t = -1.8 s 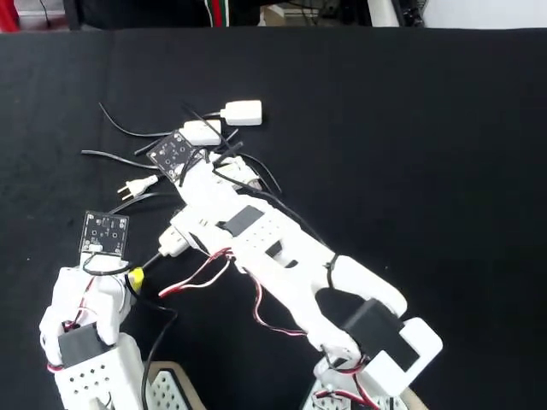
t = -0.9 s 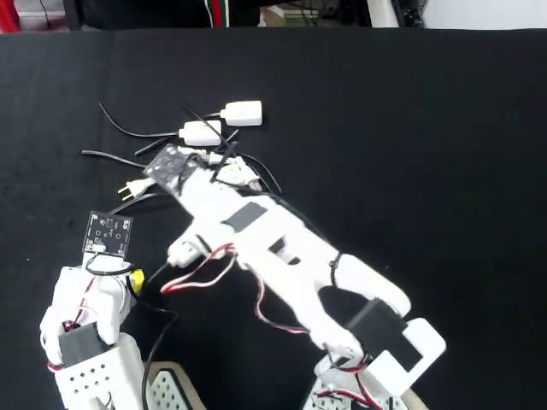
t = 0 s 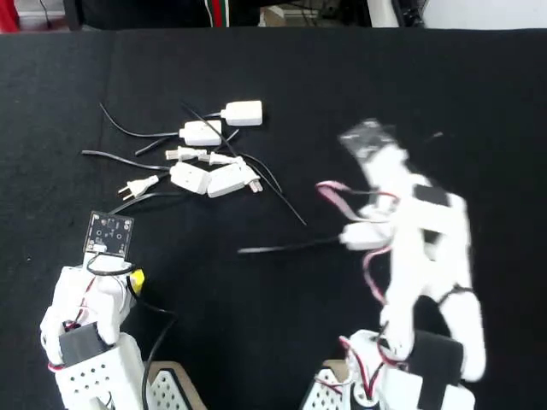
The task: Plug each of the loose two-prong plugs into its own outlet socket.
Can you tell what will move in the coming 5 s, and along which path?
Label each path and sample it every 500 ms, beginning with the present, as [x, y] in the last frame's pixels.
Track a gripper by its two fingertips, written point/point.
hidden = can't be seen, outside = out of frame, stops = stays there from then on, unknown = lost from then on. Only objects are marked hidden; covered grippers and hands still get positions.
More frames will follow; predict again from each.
white outlet socket with black cord: [367, 235] [474, 229] [480, 235] [486, 241] [489, 245] stops
white outlet socket with black cord: [226, 180] [226, 180] [226, 180] [226, 180] [226, 180] [226, 180] [226, 180] [225, 183] [222, 189] [219, 195] [218, 200]
white two-prong plug with black cord: [250, 175] [250, 175] [250, 175] [250, 175] [250, 175] [250, 175] [250, 175] [252, 180] [259, 193] [266, 206] [285, 209]
white outlet socket with black cord: [190, 178] [190, 178] [190, 178] [190, 178] [190, 178] [190, 178] [190, 178] [189, 179] [187, 182] [184, 185] [183, 187]
white two-prong plug with black cord: [219, 159] [219, 159] [219, 159] [219, 159] [219, 159] [219, 159] [219, 159] [218, 162] [217, 168] [215, 175] [228, 180]
left gripper: [141, 272]/[120, 269] [144, 272]/[122, 268] [145, 273]/[123, 268] [146, 273]/[124, 268] [151, 266]/[125, 261] [156, 242]/[117, 237] [148, 238]/[110, 235] [141, 263]/[118, 260] stops
right gripper: [383, 234]/[396, 226] [490, 231]/[504, 228] [503, 226]/[521, 225] [517, 221]/[537, 222] [460, 194]/[485, 194] [330, 166]/[356, 160] [265, 177]/[289, 166] [247, 181]/[270, 170] [254, 195]/[275, 184] [260, 209]/[280, 198] [279, 213]/[298, 202]

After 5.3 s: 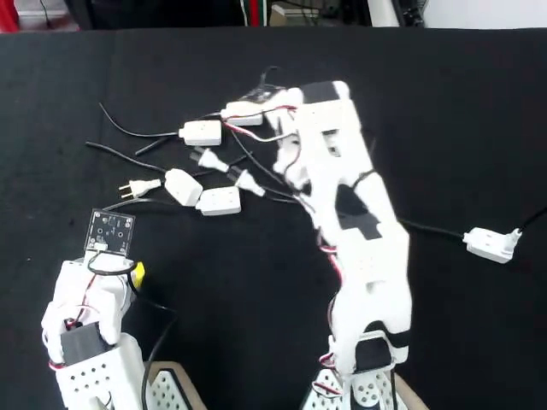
white two-prong plug with black cord: [308, 203] [315, 206] [310, 202] [310, 201] [304, 207] [298, 225] [294, 237] [289, 240] [285, 239] [284, 240] hidden
white two-prong plug with black cord: [210, 159] [214, 156] [214, 156] [214, 156] [207, 156] [201, 157] stops
white two-prong plug with black cord: [247, 182] [248, 184] [248, 184] [248, 184] [240, 177] [233, 179] [234, 179] [233, 177] hidden hidden hidden
right gripper: [303, 207]/[321, 197] [312, 213]/[331, 202] [313, 214]/[333, 203] [312, 212]/[332, 201] [302, 217]/[322, 205] [292, 230]/[311, 216] [288, 237]/[307, 222] [283, 241]/[301, 227] [280, 244]/[295, 232] [280, 244]/[291, 235] [271, 215]/[284, 207]

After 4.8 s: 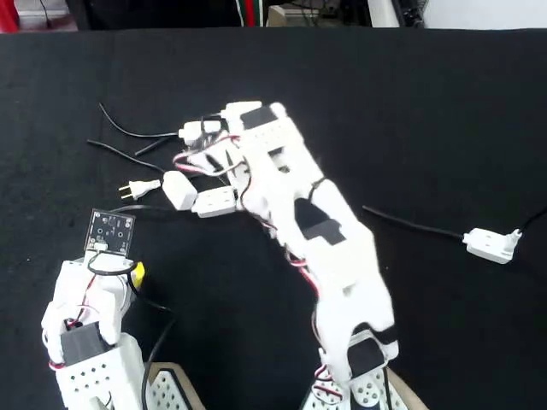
white two-prong plug with black cord: hidden [283, 188] [231, 167] [242, 188] [215, 189] [216, 196] [246, 190] [264, 187] hidden hidden hidden
left gripper: [141, 264]/[118, 261] [141, 264]/[118, 261] [143, 269]/[120, 264] [172, 260]/[142, 249] [202, 239]/[155, 221] [215, 248]/[168, 225] [200, 243]/[154, 223] [196, 240]/[152, 218] [200, 234]/[167, 204] [203, 220]/[183, 193] [215, 216]/[202, 189]
right gripper: [268, 231]/[279, 221] [277, 192]/[290, 185] [226, 173]/[240, 165] [224, 189]/[244, 183] [205, 189]/[224, 186] [206, 203]/[225, 196] [234, 192]/[254, 187] [267, 187]/[285, 182] [294, 190]/[309, 183] [299, 192]/[315, 185] [300, 194]/[315, 187]

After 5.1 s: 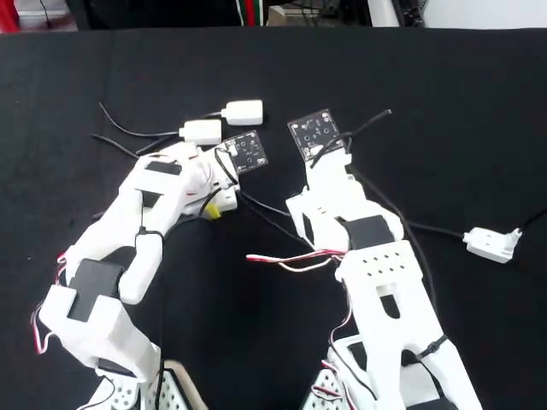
white outlet socket with black cord: [216, 201] [216, 209] [212, 235] [208, 261] [200, 266] [195, 268] stops
left gripper: [217, 215]/[206, 188] [218, 224]/[210, 200] [219, 251]/[208, 230] [220, 278]/[205, 261] [211, 275]/[192, 258] [177, 266]/[152, 255] [141, 280]/[119, 275] stops
right gripper: [300, 195]/[315, 188] [300, 195]/[315, 188] [300, 195]/[315, 188] [300, 196]/[315, 189] [274, 217]/[288, 209] [238, 235]/[252, 225] [195, 260]/[210, 248] [197, 261]/[211, 251] [198, 250]/[212, 239] stops

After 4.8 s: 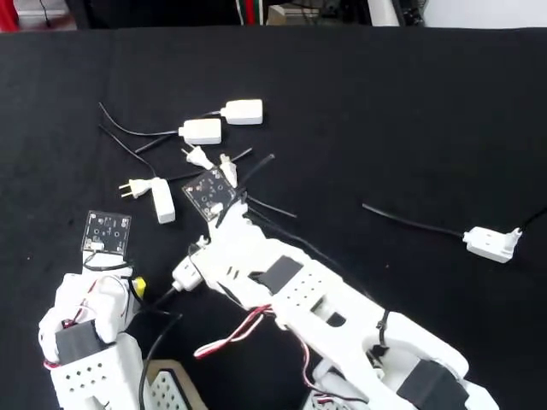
white outlet socket with black cord: [192, 269] [192, 269] [192, 269] [192, 269] [199, 269] [206, 270] [285, 260] [409, 254] [476, 280] [477, 282] hidden
right gripper: [195, 252]/[209, 242] [197, 249]/[211, 238] [196, 250]/[210, 240] [196, 254]/[210, 243] [205, 257]/[218, 247] [214, 260]/[227, 250] [298, 255]/[311, 246] [428, 254]/[442, 247] [496, 278]/[511, 270] [491, 274]/[514, 269] [444, 248]/[472, 246]

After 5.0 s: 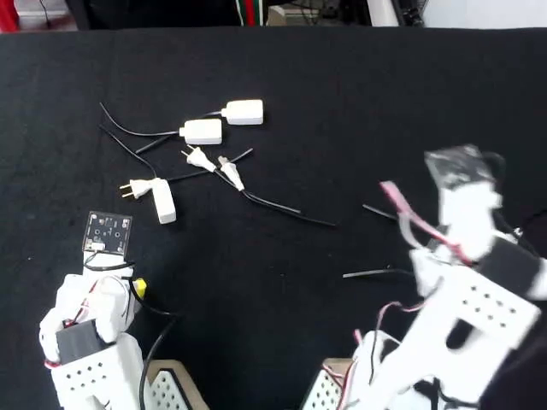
white two-prong plug with black cord: [231, 173] [231, 173] [229, 173] [227, 173] [227, 173] hidden hidden hidden [232, 249] [228, 230] [230, 231]
right gripper: [444, 248]/[472, 246] [325, 208]/[348, 201] [241, 182]/[261, 172] [222, 175]/[240, 164] [219, 175]/[238, 165] [220, 189]/[237, 178] [237, 190]/[250, 181] [240, 235]/[252, 225] [239, 249]/[251, 237] [237, 223]/[250, 210] [246, 220]/[260, 206]

